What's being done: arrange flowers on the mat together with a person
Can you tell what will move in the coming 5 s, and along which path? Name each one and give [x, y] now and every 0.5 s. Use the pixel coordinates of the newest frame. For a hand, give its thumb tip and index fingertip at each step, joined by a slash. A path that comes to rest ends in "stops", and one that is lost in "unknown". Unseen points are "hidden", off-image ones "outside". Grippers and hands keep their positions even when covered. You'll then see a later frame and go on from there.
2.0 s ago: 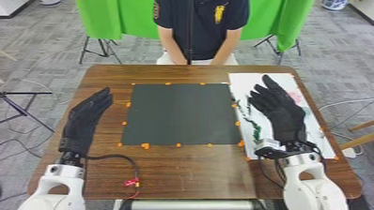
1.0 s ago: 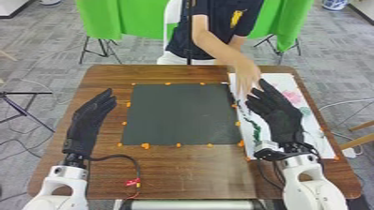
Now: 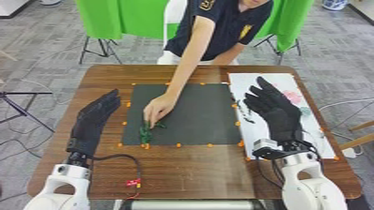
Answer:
thin olive branched sprig: [306, 141] [306, 141] [306, 141] [306, 141] [306, 141] [306, 141] [306, 141] [306, 141] [306, 141] [302, 136] [257, 102]
right robot hand: [245, 101]/[258, 78] [246, 99]/[259, 76] [246, 100]/[260, 77] [245, 101]/[261, 77] [257, 100]/[271, 78] [310, 96]/[316, 84] [311, 125]/[321, 119] [309, 133]/[320, 123] [307, 141]/[320, 127] [303, 134]/[313, 126] [258, 103]/[266, 97]
human hand on the right: outside outside outside outside outside outside outside outside [199, 34]/[195, 35] [197, 46]/[192, 48] outside

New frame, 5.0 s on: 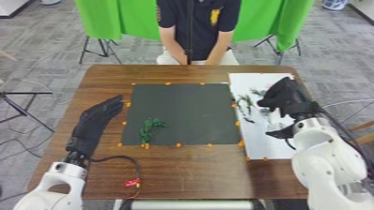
thin olive branched sprig: [257, 102] [210, 103] [187, 114] [180, 118] [181, 121] [181, 125] [181, 125] [178, 124] [178, 126] stops
right robot hand: [258, 103]/[266, 97] [213, 107]/[219, 99] [190, 115]/[197, 107] [180, 118]/[188, 110] [187, 115]/[197, 107] [193, 112]/[206, 105] [198, 128]/[201, 118] [186, 138]/[189, 127] [185, 138]/[191, 124] [184, 138]/[192, 121] [252, 90]/[243, 73]

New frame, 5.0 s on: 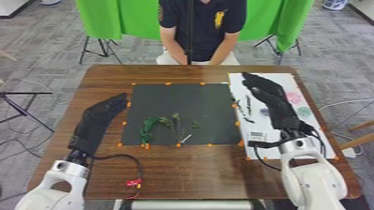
dark green forked sprig: [243, 109] [243, 109] [243, 109] [212, 126] stops
blue flower: [266, 111] [266, 111] [266, 111] [266, 111] [266, 111] [266, 111] [266, 111] [266, 111] [266, 111] [264, 112] [256, 111]
left robot hand: [126, 104]/[126, 93] [90, 98]/[89, 88] [74, 101]/[67, 92] [71, 103]/[62, 93] [72, 103]/[64, 93] [74, 103]/[66, 93] [81, 104]/[75, 94] [93, 105]/[88, 95] [103, 106]/[98, 97] [104, 107]/[99, 97] [92, 108]/[87, 98]
right robot hand: [252, 90]/[243, 73] [265, 106]/[279, 86] [271, 108]/[285, 89] [269, 109]/[283, 92] [267, 111]/[280, 93] [273, 107]/[283, 93] [275, 103]/[282, 93] [261, 109]/[267, 99] [260, 113]/[269, 104] [262, 115]/[268, 107] [259, 111]/[263, 104]
human hand on the left: outside [221, 48]/[223, 54] [238, 101]/[236, 106] [210, 113]/[206, 118] [233, 78]/[231, 84] [246, 57]/[246, 64] outside outside outside outside outside

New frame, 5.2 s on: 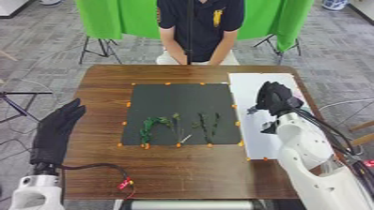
blue flower: [252, 110] [252, 113] [252, 117] [252, 118] [253, 118] [253, 118] [227, 100] [173, 86] [130, 100] [132, 115] [136, 127]
right robot hand: [256, 108]/[260, 101] [247, 109]/[254, 100] [239, 110]/[248, 99] [239, 113]/[246, 101] [245, 117]/[248, 107] [250, 121]/[250, 113] [226, 102]/[224, 94] [173, 89]/[169, 81] [132, 103]/[124, 95] [133, 113]/[124, 105] [137, 117]/[127, 107]

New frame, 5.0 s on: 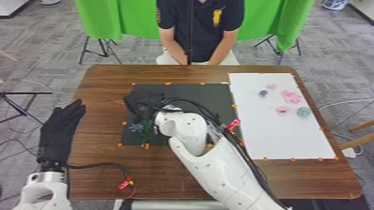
pink flower bud: [283, 109] [283, 109] [283, 109] hidden hidden hidden hidden [153, 110] stops
left robot hand: [84, 109]/[81, 99] [88, 111]/[82, 101] [103, 106]/[99, 97] [98, 101]/[93, 92] [99, 103]/[94, 93] [96, 103]/[91, 93] [93, 104]/[88, 94] [91, 104]/[86, 94] stops
right robot hand: [137, 117]/[127, 107] [166, 60]/[174, 46] [261, 75]/[262, 55] [267, 108]/[283, 87] [266, 110]/[282, 91] [267, 111]/[281, 92] [267, 111]/[279, 94] [267, 112]/[278, 95] [264, 113]/[277, 96] [269, 112]/[282, 95] [286, 106]/[297, 93]
human hand on the left: outside outside outside [211, 57]/[206, 63] [282, 92]/[278, 99] [235, 99]/[229, 104] [187, 105]/[181, 108] [178, 102]/[170, 104] [211, 70]/[207, 76] [218, 41]/[221, 49] outside

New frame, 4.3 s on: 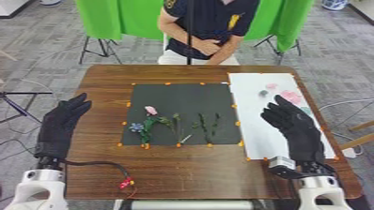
teal flower: [303, 111] [303, 111] [303, 111] [303, 111] [303, 111] [302, 112] [262, 101] [194, 81] [180, 97] [167, 112] [167, 112]
right robot hand: [262, 115]/[276, 96] [279, 109]/[291, 94] [296, 102]/[306, 91] [302, 105]/[311, 96] [299, 115]/[309, 105] [298, 116]/[304, 108] [258, 104]/[261, 96] [194, 84]/[192, 75] [181, 99]/[178, 91] [169, 115]/[164, 107] [169, 115]/[163, 107]

